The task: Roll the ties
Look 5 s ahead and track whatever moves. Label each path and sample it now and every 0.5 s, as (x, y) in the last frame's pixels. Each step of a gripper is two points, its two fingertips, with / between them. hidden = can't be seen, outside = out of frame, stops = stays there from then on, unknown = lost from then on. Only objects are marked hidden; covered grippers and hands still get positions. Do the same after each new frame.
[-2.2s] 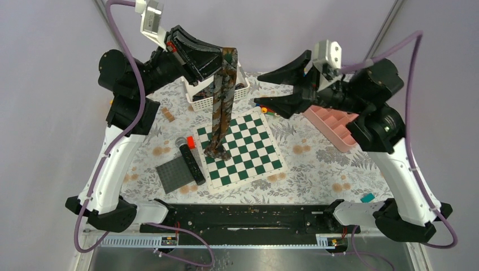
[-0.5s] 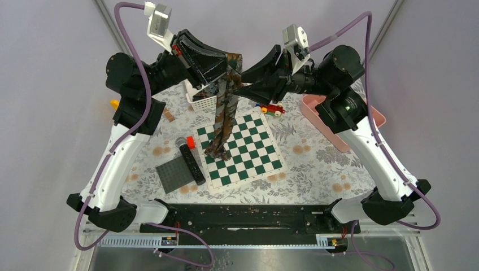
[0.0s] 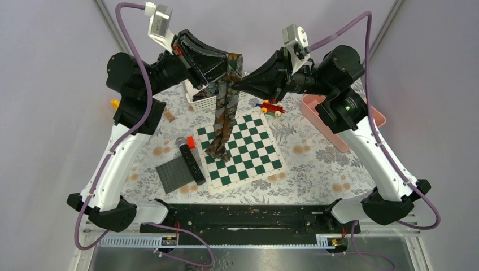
brown and grey floral tie: (226, 110) (228, 111) (234, 117) (236, 121) (236, 122) (237, 122) (233, 110) (229, 97) (232, 100) (238, 112) (238, 112)
robot's left gripper: (241, 57)/(241, 57) (242, 57)/(242, 59) (246, 60)/(247, 66) (247, 67)/(248, 73) (249, 68)/(250, 78) (251, 75)/(251, 75) (242, 43)/(242, 44) (222, 1)/(222, 1) (238, 17)/(238, 17) (259, 55)/(259, 55) (259, 57)/(259, 57)
robot's right gripper: (233, 84)/(233, 84) (236, 84)/(236, 84) (239, 81)/(239, 81) (241, 79)/(241, 79) (241, 80)/(241, 80) (241, 82)/(241, 82) (245, 97)/(249, 76) (258, 103)/(269, 81) (260, 97)/(268, 71) (258, 95)/(263, 75) (254, 95)/(257, 79)

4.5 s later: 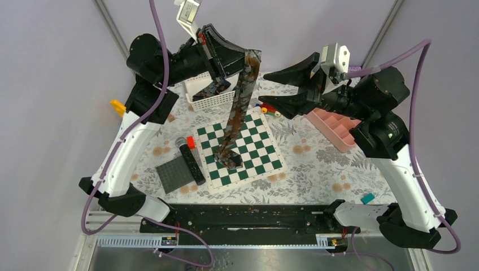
brown and grey floral tie: (238, 112) (238, 112) (238, 113) (240, 114) (243, 117) (245, 121) (245, 123) (244, 123) (243, 122) (241, 120) (236, 114)
robot's left gripper: (259, 54)/(259, 55) (259, 56)/(259, 57) (260, 58)/(260, 58) (261, 60)/(261, 61) (260, 62)/(260, 65) (263, 67)/(263, 70) (264, 69)/(264, 74) (263, 67)/(263, 74) (263, 68)/(262, 71) (261, 70)/(261, 70) (251, 58)/(251, 58)
robot's right gripper: (258, 95)/(263, 75) (255, 95)/(258, 79) (248, 91)/(249, 86) (250, 88)/(250, 88) (254, 81)/(254, 81) (251, 80)/(251, 80) (251, 80)/(251, 80) (253, 81)/(253, 81) (251, 84)/(251, 84) (249, 84)/(249, 84) (254, 98)/(258, 77)

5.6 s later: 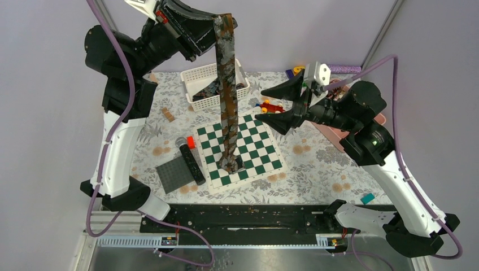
brown and grey floral tie: (228, 99) (222, 97) (214, 96) (209, 94) (207, 90) (206, 87) (206, 86) (204, 93) (234, 106) (271, 116) (268, 133)
robot's left gripper: (233, 17)/(233, 18) (226, 9)/(226, 9) (214, 8)/(215, 8) (205, 6)/(205, 6) (197, 4)/(198, 4) (196, 5)/(196, 5) (195, 5)/(195, 5) (193, 5)/(193, 5) (217, 33)/(217, 33) (252, 55)/(253, 55) (252, 93)/(252, 93)
robot's right gripper: (255, 114)/(261, 91) (249, 139)/(259, 119) (224, 140)/(242, 126) (209, 144)/(229, 131) (206, 136)/(226, 128) (210, 141)/(226, 134) (212, 142)/(223, 137) (229, 139)/(231, 138) (281, 132)/(282, 132) (339, 136)/(340, 136) (329, 147)/(330, 148)

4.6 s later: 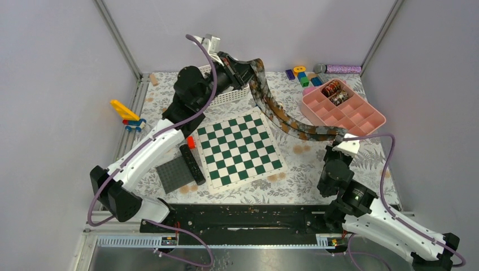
brown and grey floral tie: (281, 118) (263, 139) (253, 141) (245, 145) (246, 146) (252, 149) (259, 153) (262, 153) (262, 153) (268, 155) (275, 158)
robot's left gripper: (258, 63)/(259, 63) (245, 95)/(246, 95) (232, 90)/(232, 90) (221, 91)/(221, 91) (217, 94)/(218, 94) (217, 95)/(217, 95) (217, 95)/(217, 95) (218, 96)/(218, 96) (219, 97)/(219, 97) (223, 101)/(223, 101) (239, 110)/(239, 110)
robot's right gripper: (341, 140)/(343, 140) (322, 150)/(323, 150) (301, 153)/(312, 153) (283, 162)/(302, 161) (284, 155)/(292, 156) (288, 162)/(296, 165) (287, 163)/(293, 166) (286, 161)/(291, 163) (291, 161)/(291, 161) (303, 162)/(303, 162) (322, 170)/(322, 170)

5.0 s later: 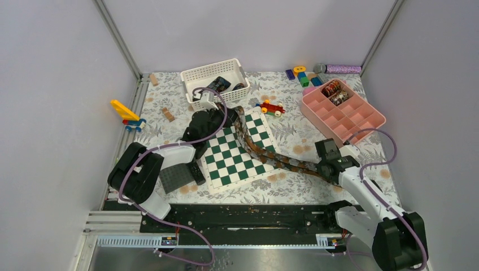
robot's left gripper: (240, 110)/(240, 110) (244, 115)/(244, 115) (240, 120)/(241, 120) (233, 121)/(236, 120) (224, 136)/(232, 133) (212, 139)/(224, 135) (206, 138)/(214, 134) (210, 137)/(219, 134) (213, 141)/(221, 137) (216, 139)/(222, 136) (217, 141)/(221, 139)
robot's right gripper: (324, 171)/(324, 171) (329, 172)/(329, 172) (327, 170)/(330, 173) (320, 163)/(327, 169) (317, 162)/(324, 167) (316, 160)/(323, 166) (312, 159)/(318, 164) (296, 157)/(303, 160) (291, 158)/(298, 161) stops

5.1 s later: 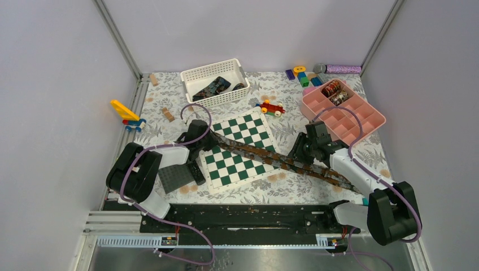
robot's right gripper: (288, 156)/(295, 159) (287, 159)/(295, 162) (288, 163)/(295, 166) (288, 155)/(295, 158) (290, 161)/(293, 162) (292, 161)/(292, 161) (294, 160)/(294, 160) (295, 166)/(295, 166) stops

